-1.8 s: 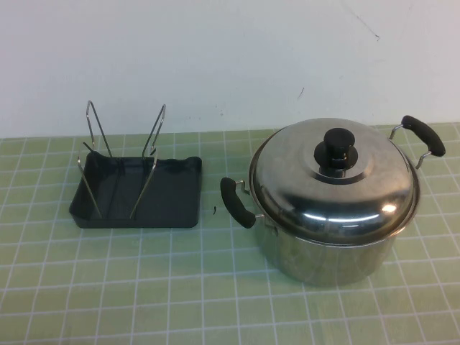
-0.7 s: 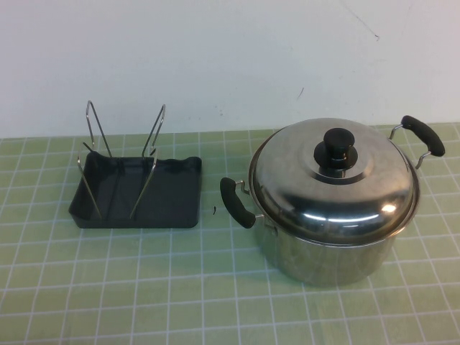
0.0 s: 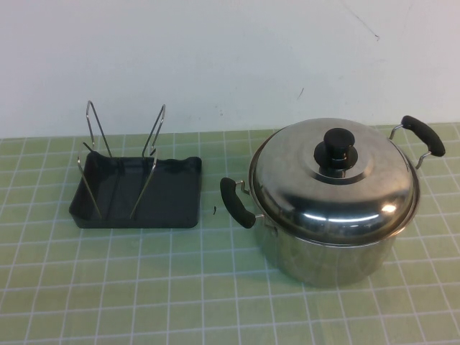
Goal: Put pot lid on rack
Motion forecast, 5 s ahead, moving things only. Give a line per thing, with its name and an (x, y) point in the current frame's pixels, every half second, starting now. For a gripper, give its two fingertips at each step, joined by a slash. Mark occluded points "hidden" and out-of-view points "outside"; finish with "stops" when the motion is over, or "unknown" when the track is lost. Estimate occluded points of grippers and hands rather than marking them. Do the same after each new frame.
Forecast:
steel pot lid with black knob: (334, 180) (334, 180) (334, 180) (334, 180) (334, 180) (334, 180) (319, 179) (240, 178) (179, 193) (129, 218) (89, 224)
robot's left gripper: outside outside outside outside outside outside outside (14, 228)/outside (55, 251)/(19, 238) (41, 249)/(29, 247) (48, 259)/(41, 259)
robot's right gripper: outside outside outside outside (340, 111)/(356, 93) (316, 144)/(343, 120) (317, 137)/(334, 120) (314, 72)/(333, 42) (103, 146)/(119, 90) (65, 188)/(79, 134) (52, 215)/(70, 124)

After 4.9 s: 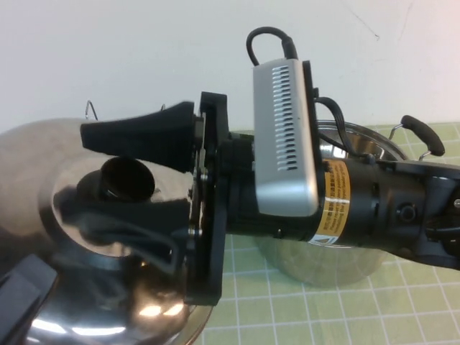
steel pot lid with black knob: (90, 239) (86, 167) (83, 95) (94, 111) (106, 127) (117, 142) stops
robot's left gripper: (45, 258)/(37, 258) (21, 194)/(25, 193) (107, 99)/(114, 99) (149, 123)/(155, 125) (150, 142)/(162, 146) (94, 93)/(132, 106) outside outside (3, 258)/(4, 258) (22, 293)/(22, 293) (57, 331)/(57, 331)
robot's right gripper: (62, 209)/(77, 139) (79, 112)/(91, 28) outside outside outside outside outside outside outside outside outside

